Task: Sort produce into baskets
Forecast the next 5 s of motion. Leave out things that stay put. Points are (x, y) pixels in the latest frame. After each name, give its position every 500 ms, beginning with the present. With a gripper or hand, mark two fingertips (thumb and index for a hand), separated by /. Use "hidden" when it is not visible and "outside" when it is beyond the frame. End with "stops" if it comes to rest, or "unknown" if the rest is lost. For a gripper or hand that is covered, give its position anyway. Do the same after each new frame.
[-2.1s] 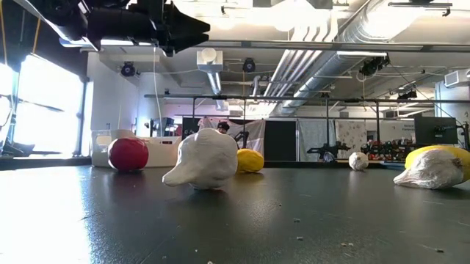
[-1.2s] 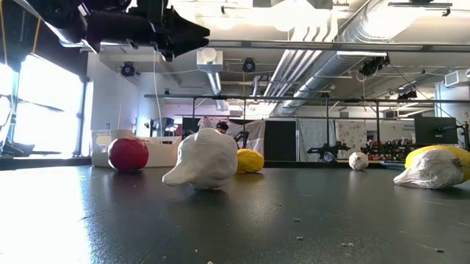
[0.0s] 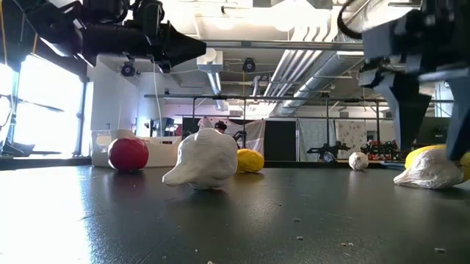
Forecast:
white garlic bulb: (432, 169) (417, 169) (321, 109) (251, 58) (240, 29) (236, 22) (234, 26) (231, 32) hidden hidden hidden
left gripper: (206, 45)/(206, 51) (206, 45)/(206, 51) (205, 51)/(204, 56) (205, 49)/(208, 55) (216, 35)/(224, 40) (220, 26)/(218, 35) (219, 30)/(215, 37) (216, 36)/(214, 39) outside outside outside
right gripper: (405, 153)/(452, 161) (412, 170)/(443, 179) (320, 104)/(333, 113) (253, 56)/(258, 57) (242, 35)/(241, 22) (239, 30)/(237, 14) (239, 30)/(234, 16) (238, 28)/(230, 18) (239, 38)/(233, 29) (237, 51)/(234, 43) (234, 64)/(235, 56)

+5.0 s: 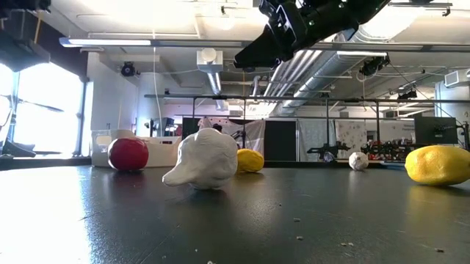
left gripper: outside outside (19, 91)/(0, 88) outside (174, 49)/(173, 53) (179, 42)/(178, 46) (185, 41)/(184, 46) (190, 52)/(189, 56) (190, 58)/(190, 62) (190, 60)/(189, 64) (188, 64)/(187, 68)
right gripper: (234, 65)/(235, 57) (234, 65)/(235, 58) (240, 79)/(240, 74) (248, 111)/(247, 108) (248, 116)/(246, 113) (248, 116)/(246, 113) (248, 116)/(246, 113) (246, 111)/(244, 109) (245, 108)/(242, 105) (247, 109)/(236, 105) (244, 128)/(230, 124)

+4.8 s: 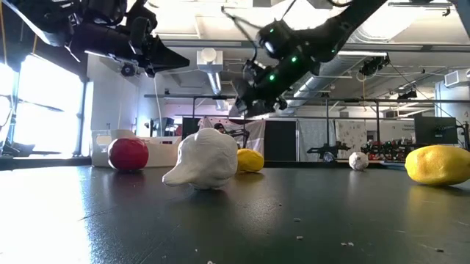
left gripper: (189, 61)/(189, 65) (186, 69)/(185, 73) (186, 70)/(185, 73) (186, 70)/(185, 74) stops
right gripper: (245, 117)/(229, 114) (243, 144)/(231, 139) (243, 153)/(229, 148) (240, 153)/(232, 150) (239, 153)/(234, 151) (242, 153)/(236, 151) (250, 142)/(248, 140) (243, 143)/(237, 141) (237, 138)/(226, 133) (236, 148)/(219, 143) (239, 152)/(219, 149)
hand on the right: outside outside outside outside outside outside outside outside outside (411, 77)/(295, 13) (432, 112)/(319, 48)

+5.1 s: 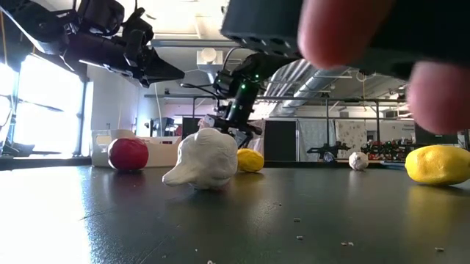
yellow lemon: hidden hidden (269, 157) (275, 146) (283, 131) (291, 117) hidden hidden hidden hidden hidden
right gripper: (239, 152)/(220, 150) (257, 155)/(239, 153) (267, 160)/(261, 156) (275, 150)/(274, 145) (282, 136)/(285, 130) (289, 122)/(295, 116) outside outside outside outside outside

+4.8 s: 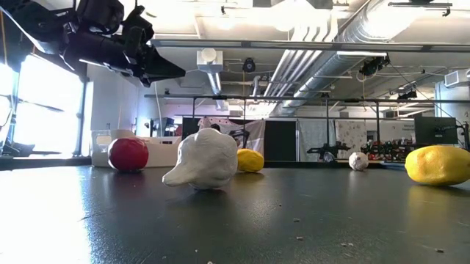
left gripper: (186, 71)/(185, 75) (186, 71)/(185, 75) (186, 72)/(185, 75) (186, 74)/(184, 78) (194, 86)/(192, 89) (207, 102)/(204, 105) (216, 109)/(207, 112) (221, 116)/(209, 119) (224, 135)/(208, 136) (227, 148)/(209, 148) (228, 147)/(210, 148)
right gripper: outside outside (414, 41)/(418, 39) (321, 96)/(322, 94) (273, 115)/(270, 111) (272, 125)/(269, 122) (273, 126)/(271, 123) (274, 128)/(271, 125) (275, 129)/(273, 126) (276, 129)/(274, 126) (273, 126)/(271, 123)

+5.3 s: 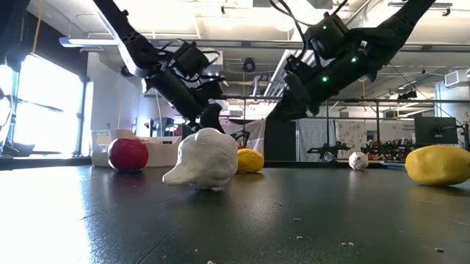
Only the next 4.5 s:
red apple: hidden (236, 154) (239, 153) (237, 146) (215, 123) (176, 106) (160, 117) (161, 132) (159, 140) (159, 141)
left gripper: (229, 142)/(209, 144) (212, 111)/(207, 112) (195, 102)/(192, 104) (190, 97)/(188, 100) (180, 81)/(178, 85) (164, 56)/(163, 60) (158, 44)/(156, 49) (157, 48)/(156, 52) (157, 50)/(156, 55) (157, 51)/(156, 55)
right gripper: (268, 122)/(266, 120) (239, 132)/(233, 129) (244, 145)/(229, 143) (243, 140)/(224, 141) (218, 114)/(197, 115) (179, 97)/(156, 96) (165, 109)/(143, 108) (170, 120)/(145, 120) (173, 125)/(146, 124) (174, 126)/(146, 125)

